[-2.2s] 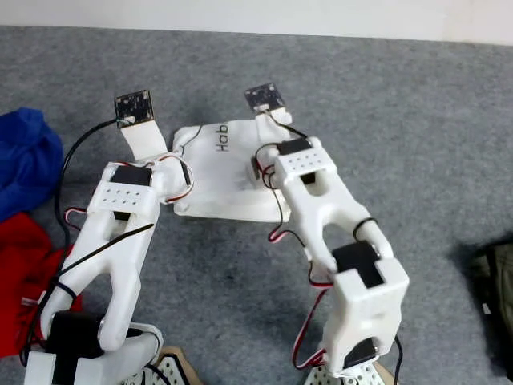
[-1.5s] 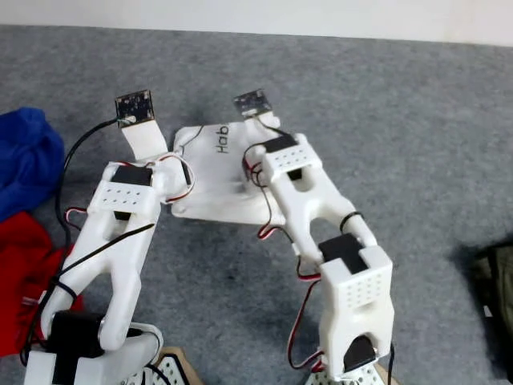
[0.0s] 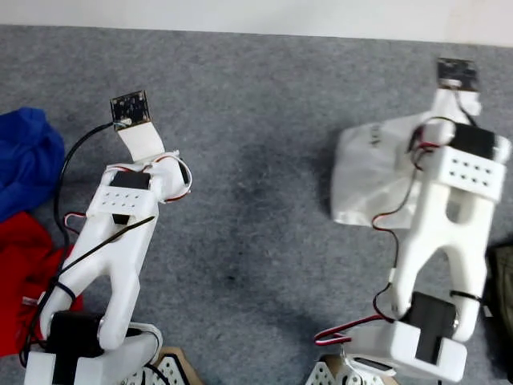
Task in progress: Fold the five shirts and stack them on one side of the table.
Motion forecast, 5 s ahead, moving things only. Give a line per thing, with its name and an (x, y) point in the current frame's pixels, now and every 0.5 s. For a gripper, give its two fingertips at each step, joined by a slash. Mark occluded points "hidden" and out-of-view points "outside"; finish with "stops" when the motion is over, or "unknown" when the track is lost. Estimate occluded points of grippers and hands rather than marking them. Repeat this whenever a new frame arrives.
folded white shirt: (393, 170) (469, 200) (505, 250) (511, 282) (511, 308) (511, 315) stops
left gripper: (176, 186)/(163, 191) (176, 186)/(163, 191) (177, 188)/(164, 193) (178, 189)/(165, 194) (179, 189)/(166, 194) (179, 189)/(166, 194) (148, 182)/(135, 188) outside outside outside outside
right gripper: (413, 152)/(421, 154) (496, 182)/(498, 187) outside outside outside outside (476, 201)/(486, 212) (434, 201)/(444, 208) (364, 201)/(374, 203) (293, 201)/(305, 197) (293, 201)/(305, 197)

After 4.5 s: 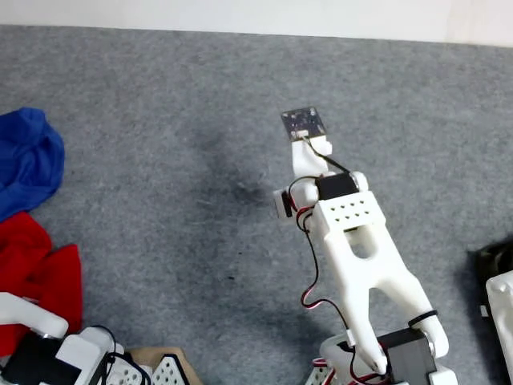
left gripper: outside outside outside (1, 259)/(0, 263) (30, 234)/(26, 239) (155, 170)/(139, 174) (74, 192)/(41, 208) (29, 219)/(3, 244) (17, 231)/(0, 250) (7, 238)/(0, 250) (17, 237)/(16, 242)
right gripper: (293, 201)/(305, 197) (293, 201)/(305, 197) (293, 201)/(305, 197) (293, 201)/(304, 198) (291, 205)/(302, 202) (285, 209)/(297, 206) (285, 211)/(297, 208) (285, 211)/(297, 208) (284, 212)/(295, 208) stops

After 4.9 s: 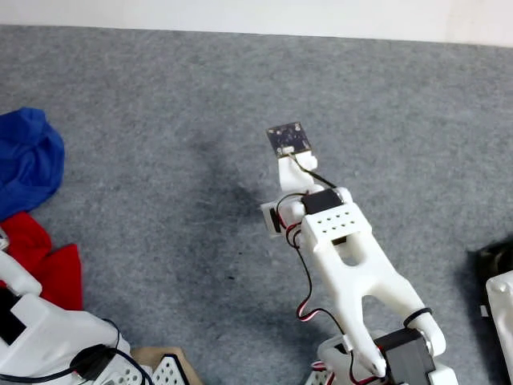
teal shirt: hidden hidden (44, 197) (107, 191) (144, 188) stops
left gripper: (0, 245)/(0, 249) (83, 207)/(80, 211) (166, 170)/(159, 172) (240, 168)/(219, 167) (240, 155)/(206, 157) (143, 152)/(101, 162) (89, 179)/(50, 192) (76, 193)/(38, 209) (65, 202)/(30, 219) (56, 209)/(25, 225) (46, 214)/(22, 227)
right gripper: (281, 213)/(293, 209) (281, 213)/(293, 209) (281, 213)/(293, 209) (290, 210)/(302, 207) (290, 208)/(302, 206) (255, 205)/(268, 200) (207, 201)/(226, 192) (191, 202)/(212, 190) (184, 205)/(207, 192) (184, 209)/(207, 196) (184, 210)/(207, 197)

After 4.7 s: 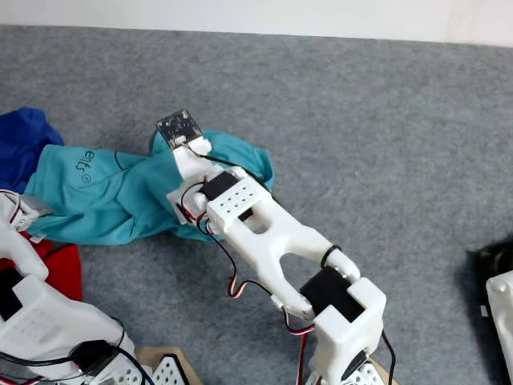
left gripper: (53, 212)/(22, 228) (42, 215)/(22, 227) (38, 216)/(28, 224) (39, 215)/(33, 220) (38, 215)/(33, 220) (38, 215)/(33, 220) (38, 215)/(33, 220) (38, 215)/(33, 220) (38, 215)/(33, 220) (38, 215)/(33, 220) (43, 211)/(37, 216)
right gripper: (184, 210)/(207, 197) (184, 210)/(207, 197) (184, 210)/(207, 197) (184, 210)/(207, 197) (186, 209)/(201, 200) (189, 204)/(200, 198) (187, 202)/(203, 194) (180, 194)/(200, 183) (172, 183)/(192, 172) (172, 172)/(182, 166) (184, 165)/(191, 160)

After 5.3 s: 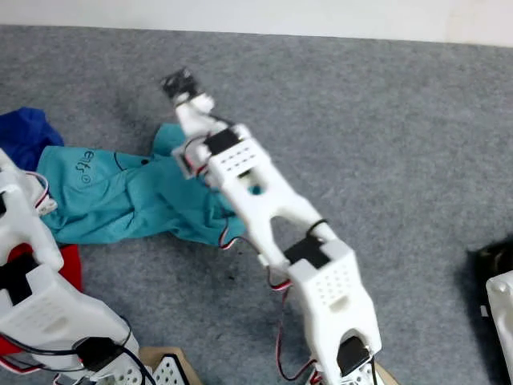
teal shirt: (148, 188) (166, 167) (146, 176) (138, 179) stops
left gripper: (46, 209)/(41, 213) (37, 179)/(31, 184) (24, 167)/(18, 172) (14, 156)/(9, 160) (32, 163)/(23, 171) (39, 158)/(24, 176) (40, 154)/(21, 190) (32, 160)/(20, 191) (30, 161)/(19, 189) (28, 163)/(18, 187) (25, 171)/(16, 186)
right gripper: (192, 160)/(200, 156) (250, 124)/(258, 121) (303, 114)/(312, 112) (274, 131)/(288, 126) (219, 178)/(235, 170) (212, 181)/(229, 172) (211, 181)/(229, 171) (210, 181)/(227, 171) (204, 183)/(223, 172) (192, 187)/(212, 175) (162, 199)/(180, 187)

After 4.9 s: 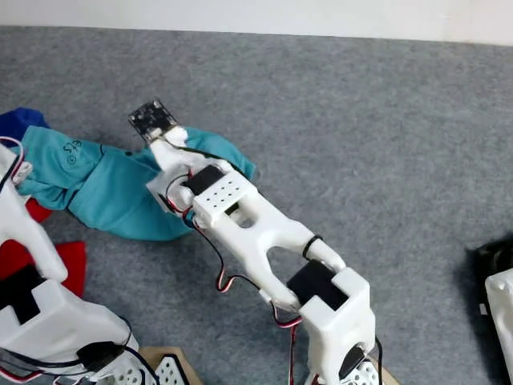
left gripper: (26, 169)/(17, 186) (21, 178)/(14, 186) (21, 178)/(14, 186) (21, 178)/(14, 186) (21, 179)/(15, 187) stops
right gripper: (163, 197)/(184, 184) (157, 207)/(165, 201) (176, 199)/(184, 194) (195, 215)/(203, 210) (194, 211)/(206, 203) (181, 188)/(199, 176) (179, 182)/(198, 170) (180, 182)/(199, 170) (180, 182)/(199, 170) (182, 185)/(199, 174) (184, 188)/(200, 178)

